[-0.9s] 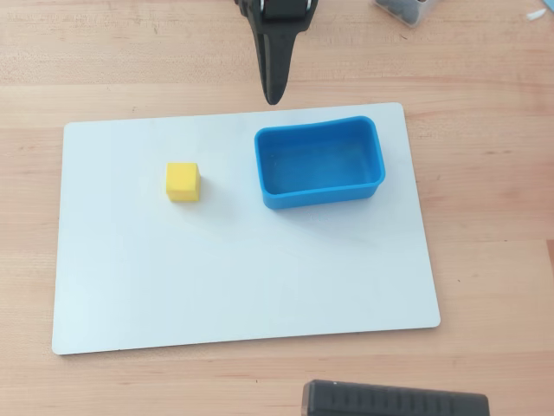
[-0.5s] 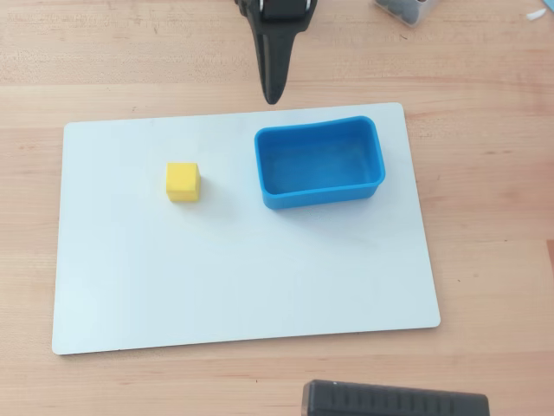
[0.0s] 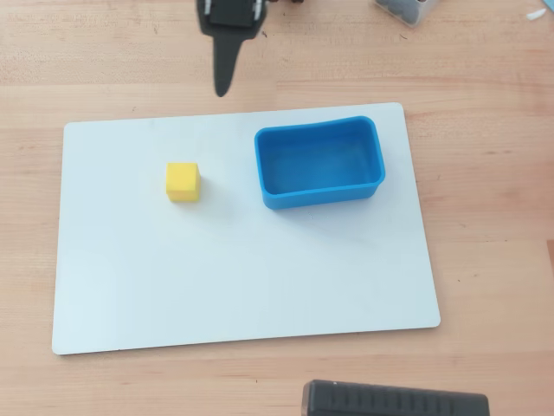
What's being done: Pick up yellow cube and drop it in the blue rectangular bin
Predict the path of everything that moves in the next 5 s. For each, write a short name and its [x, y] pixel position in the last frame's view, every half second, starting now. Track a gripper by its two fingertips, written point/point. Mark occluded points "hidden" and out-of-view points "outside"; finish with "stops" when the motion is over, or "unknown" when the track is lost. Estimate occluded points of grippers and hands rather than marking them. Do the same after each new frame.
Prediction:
yellow cube: [183, 182] [183, 182] [183, 182] [183, 182] [183, 181] [184, 177] [194, 173] [245, 166] [295, 160] [316, 137] [342, 145]
gripper: [221, 97]/[221, 97] [197, 117]/[197, 117] [186, 144]/[186, 146] [184, 159]/[184, 178] [183, 166]/[182, 194] [183, 169]/[182, 197] [184, 169]/[183, 187] [196, 163]/[194, 180] [282, 152]/[284, 171] [324, 131]/[329, 148] [313, 128]/[320, 149]

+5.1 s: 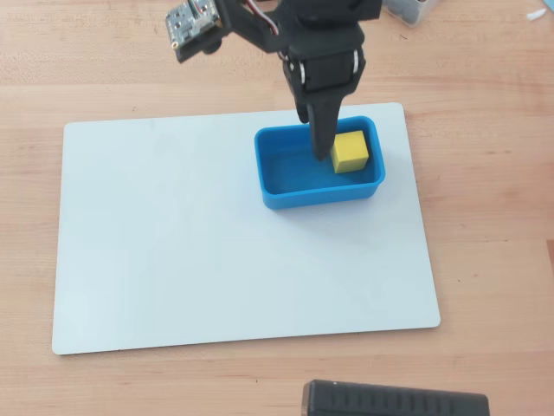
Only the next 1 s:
gripper: [311, 128]/[318, 149] [283, 93]/[284, 94] [254, 96]/[254, 96]

